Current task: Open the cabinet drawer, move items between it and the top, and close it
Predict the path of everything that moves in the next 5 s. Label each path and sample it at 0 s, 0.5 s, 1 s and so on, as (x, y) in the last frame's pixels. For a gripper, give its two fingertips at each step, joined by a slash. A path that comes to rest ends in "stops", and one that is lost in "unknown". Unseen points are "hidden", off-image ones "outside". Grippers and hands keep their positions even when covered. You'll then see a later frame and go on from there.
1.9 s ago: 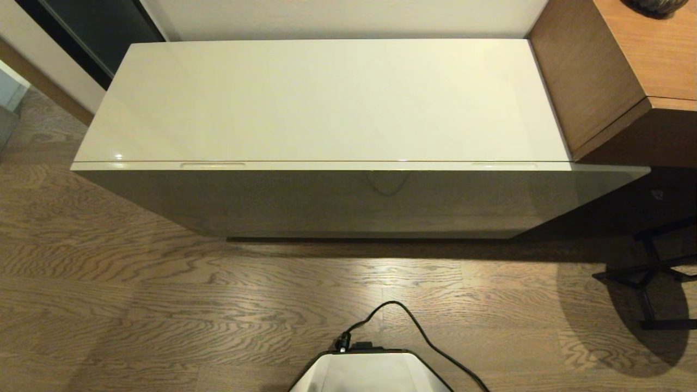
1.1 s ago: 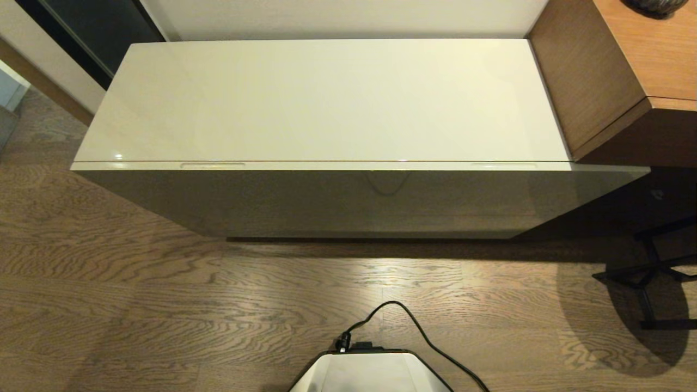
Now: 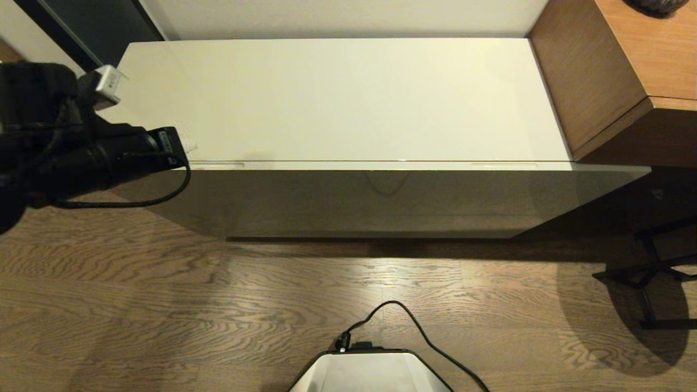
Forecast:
glossy cream cabinet drawer: (360, 181) (360, 181) (360, 181) (360, 182) (361, 184) (361, 191) (361, 210) (361, 229) (360, 241) (360, 247) (359, 253)
white and blue tissue pack: hidden hidden hidden hidden hidden hidden hidden (245, 232) (244, 237) (241, 245) (238, 254)
robot's left gripper: (190, 148)/(192, 148) (210, 165)/(212, 165) (215, 173)/(217, 173) (225, 192)/(226, 192) (231, 211)/(233, 211) (242, 211)/(243, 211) (237, 221)/(238, 221) (211, 257)/(213, 257) outside (143, 336)/(145, 336) (80, 354)/(83, 354)

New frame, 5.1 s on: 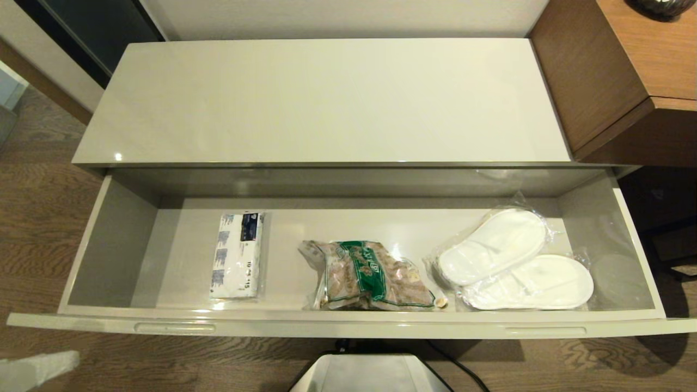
robot's left gripper: (73, 360)/(76, 359) (76, 345)/(79, 344) (90, 367)/(92, 367) (111, 363)/(114, 363) (134, 386)/(136, 385) (136, 390)/(138, 390) (148, 363)/(150, 362) (153, 293)/(155, 292) (172, 244)/(194, 243) (186, 235)/(224, 234) (190, 224)/(232, 223)

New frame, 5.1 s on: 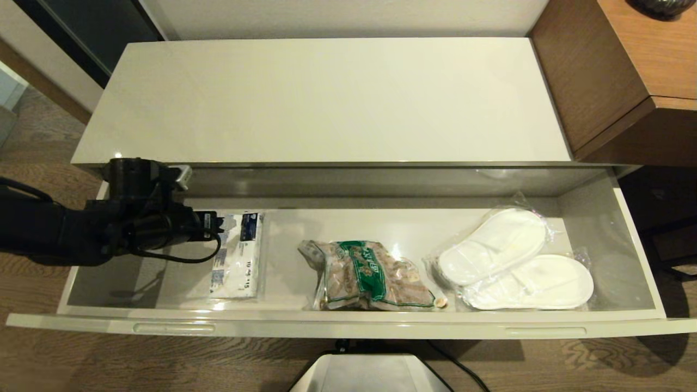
robot's left gripper: (190, 225)/(233, 225) (195, 233)/(238, 233) (203, 245)/(244, 244) (213, 250)/(253, 251) (220, 258)/(260, 260) (226, 264)/(258, 267) (233, 264)/(254, 266) (230, 259)/(249, 261) (225, 241)/(227, 241) (206, 214)/(208, 214) (192, 227)/(194, 227)

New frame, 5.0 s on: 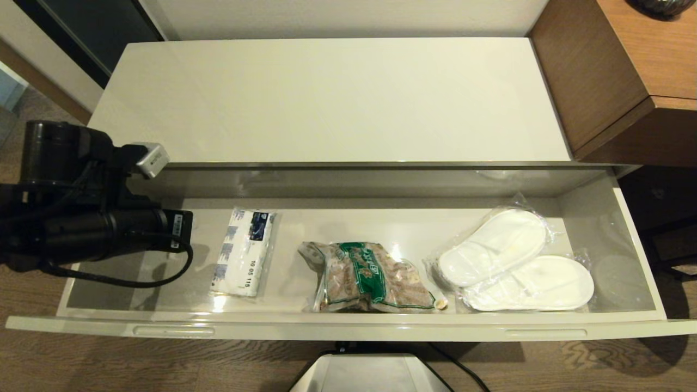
white and blue tissue pack: (243, 253) (243, 253) (242, 253) (240, 254) (239, 255) (234, 255) (224, 253) (221, 254) (220, 255) (225, 256) (208, 242)
robot's left gripper: (192, 227)/(194, 227) (217, 243)/(223, 243) (237, 239)/(265, 240) (237, 248)/(272, 251) (237, 253)/(273, 255) (229, 254)/(266, 255) (218, 257)/(256, 257) (224, 260)/(250, 261) (231, 261)/(250, 262) (236, 246)/(245, 247) (212, 229)/(223, 230)

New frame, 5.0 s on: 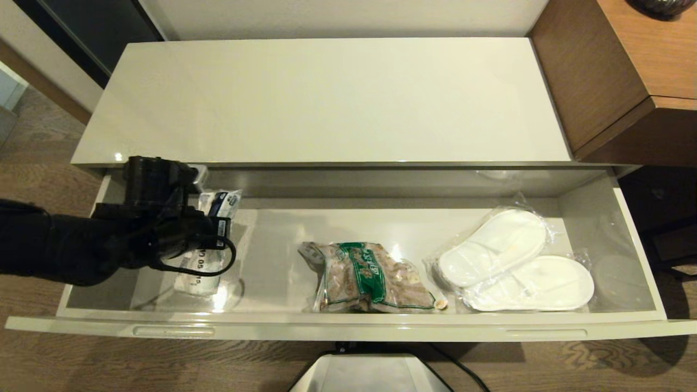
white and blue tissue pack: (208, 242) (186, 217) (163, 193) (184, 93) (246, 106) stops
robot's left gripper: (212, 229)/(223, 230) (191, 212)/(204, 213) (166, 172)/(181, 174) (181, 73)/(196, 74) (250, 101)/(269, 104) (246, 92)/(282, 94) (206, 60)/(260, 66) (144, 122)/(191, 137) outside outside outside

